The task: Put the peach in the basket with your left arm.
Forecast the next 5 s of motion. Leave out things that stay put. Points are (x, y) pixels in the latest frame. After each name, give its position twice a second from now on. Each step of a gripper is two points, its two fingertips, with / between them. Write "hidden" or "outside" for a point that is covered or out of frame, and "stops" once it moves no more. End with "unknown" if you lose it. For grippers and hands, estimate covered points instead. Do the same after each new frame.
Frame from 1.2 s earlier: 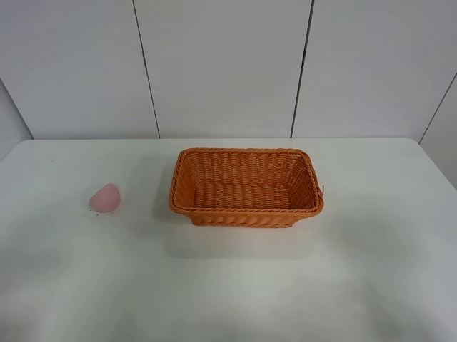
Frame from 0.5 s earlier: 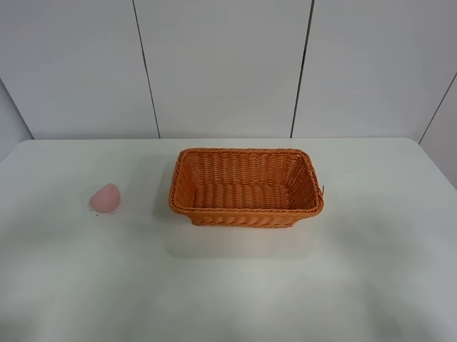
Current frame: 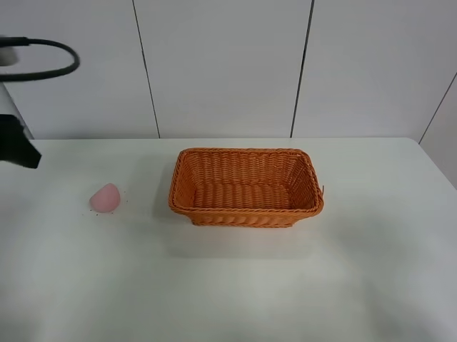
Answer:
pink peach: (105, 198) (105, 198) (105, 198) (105, 199) (103, 195) (109, 163) (144, 133) (205, 147) (220, 169) (235, 191) (238, 195)
left gripper: (0, 167)/(36, 168) (59, 162)/(97, 162) (83, 182)/(117, 182) (92, 197)/(118, 199) (95, 194)/(110, 200) (99, 159)/(111, 167) (133, 128)/(145, 137) (193, 140)/(207, 149) (206, 155)/(228, 165) (219, 171)/(249, 181) (188, 141)/(218, 149)

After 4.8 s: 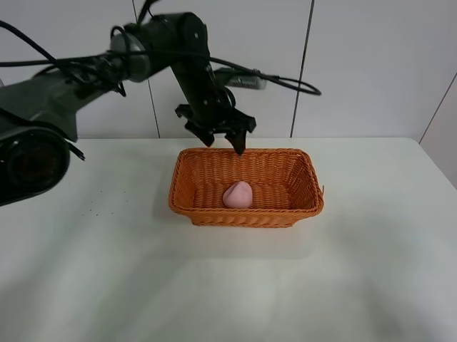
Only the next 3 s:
left gripper: (208, 146)/(240, 155) (156, 134)/(186, 142) (80, 137)/(112, 138) (62, 146)/(97, 146) outside outside outside

